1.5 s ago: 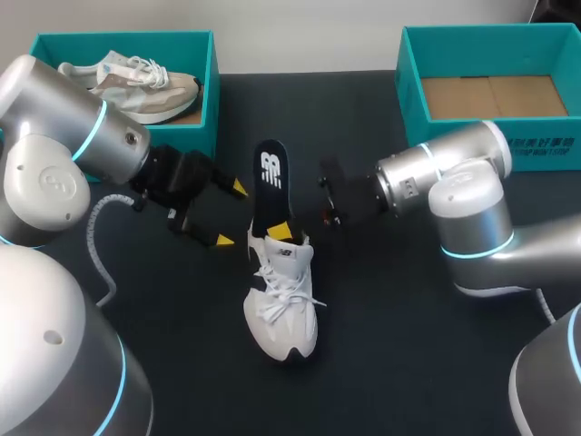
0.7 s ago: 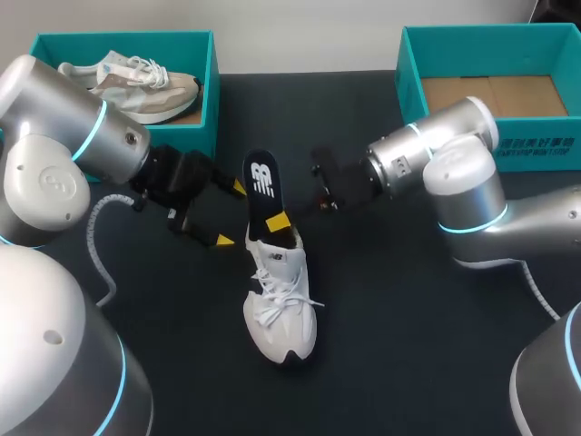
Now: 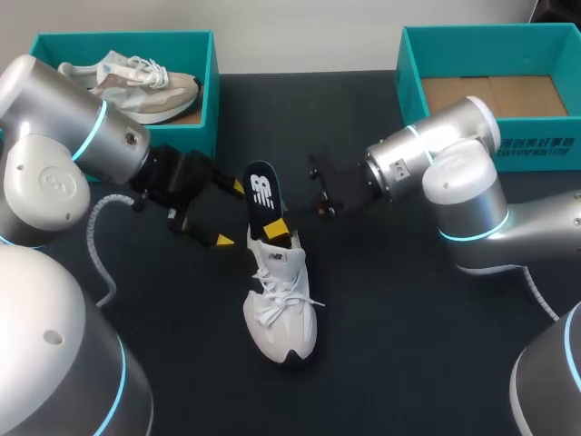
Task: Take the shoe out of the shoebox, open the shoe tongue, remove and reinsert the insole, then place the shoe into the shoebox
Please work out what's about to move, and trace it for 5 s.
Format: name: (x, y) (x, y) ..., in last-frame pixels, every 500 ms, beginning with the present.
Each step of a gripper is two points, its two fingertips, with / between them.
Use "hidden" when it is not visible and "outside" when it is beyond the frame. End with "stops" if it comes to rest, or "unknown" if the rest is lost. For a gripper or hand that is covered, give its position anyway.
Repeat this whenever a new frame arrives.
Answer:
black insole with white logo: (274, 237) (275, 243) (275, 249) (276, 253) (274, 258) (275, 268) (275, 261) (275, 259) (275, 261) stops
robot's right gripper: (266, 239)/(267, 237) (266, 225)/(266, 224) (268, 246)/(268, 246) (268, 235)/(269, 233) (266, 230)/(266, 230) (268, 245)/(268, 245) (265, 229)/(266, 229) (265, 243)/(269, 242) (266, 238)/(266, 238) (269, 253)/(270, 254) (268, 251)/(270, 252)

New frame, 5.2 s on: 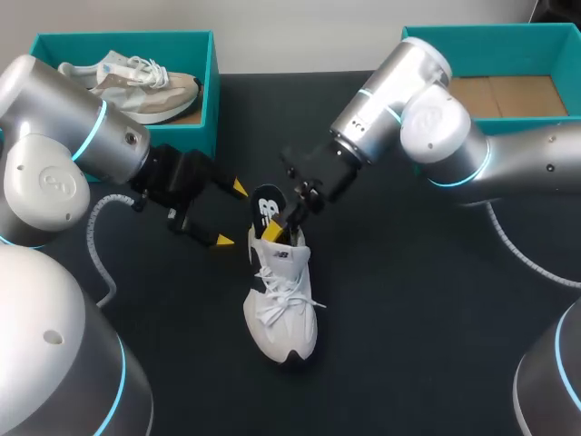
black insole with white logo: (278, 262) (277, 263) (277, 268) (278, 273) stops
robot's right gripper: (266, 247)/(272, 249) (268, 236)/(272, 237) (272, 252)/(273, 253) (270, 251)/(273, 253) (266, 235)/(271, 237) (271, 233)/(272, 233) (267, 233)/(271, 234) (261, 225)/(268, 225) (256, 214)/(262, 213) (253, 178)/(260, 176) (283, 188)/(285, 188)

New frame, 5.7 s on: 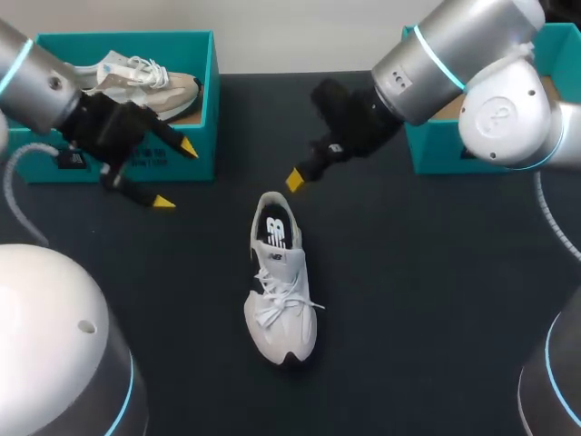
robot's left gripper: (192, 164)/(172, 208) (154, 132)/(131, 177) stops
robot's right gripper: (290, 192)/(290, 192) (285, 197)/(285, 197) (280, 198)/(280, 198) (279, 209)/(279, 209) (277, 237)/(277, 237) (287, 251)/(287, 251) (277, 258)/(277, 258) (281, 256)/(281, 256) (292, 252)/(292, 252) (280, 258)/(280, 258) (280, 243)/(280, 243)

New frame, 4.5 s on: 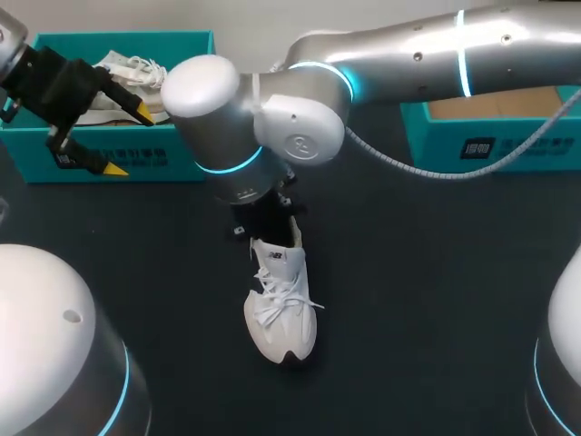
robot's right gripper: (280, 258)/(280, 258) (280, 243)/(280, 243) (291, 243)/(291, 243) (276, 250)/(276, 250) (273, 245)/(273, 245) (271, 237)/(271, 237) (271, 240)/(271, 240) (277, 247)/(277, 247) (263, 257)/(288, 254) (252, 261)/(301, 256) (254, 264)/(304, 260)

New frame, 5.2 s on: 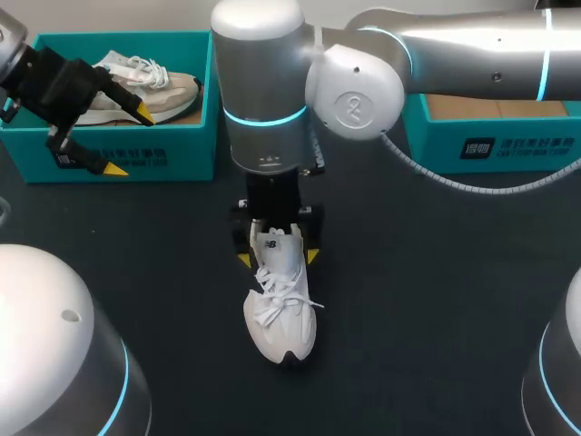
white sneaker: (280, 279) (280, 279) (280, 279) (280, 279) (280, 279) (280, 279) (280, 279) (280, 279) (280, 279) (280, 279) (288, 251)
black insole with white logo: hidden hidden hidden (279, 277) (279, 277) (279, 277) (279, 277) (279, 277) (279, 277) (279, 277) (287, 252)
robot's right gripper: (252, 268)/(305, 264) (253, 270)/(290, 268) (265, 262)/(286, 261) (270, 254)/(287, 253) (275, 248)/(287, 247) (264, 212)/(295, 198) (257, 219)/(289, 184) (268, 225)/(277, 185) (278, 226)/(275, 186) (279, 222)/(277, 203) (279, 206)/(279, 198)

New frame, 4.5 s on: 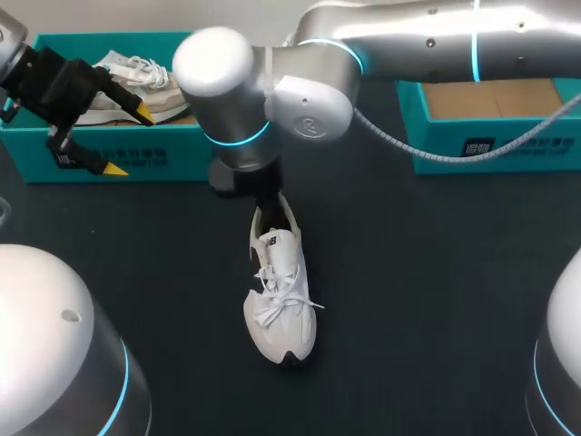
white sneaker: (280, 279) (288, 251) (299, 223) (320, 193) (379, 157) (464, 115) (498, 101) (540, 94) (579, 77) (571, 69) (547, 50)
black insole with white logo: (279, 277) (287, 252) (298, 226) (319, 198) (378, 162) (463, 121) (497, 108) (512, 110) hidden hidden hidden
robot's right gripper: (279, 222)/(277, 203) (279, 206)/(279, 198) (294, 148)/(294, 140) (316, 111)/(316, 103) (354, 97)/(354, 90) (449, 63)/(449, 56) (480, 52)/(480, 45) (546, 51)/(547, 45) outside outside outside

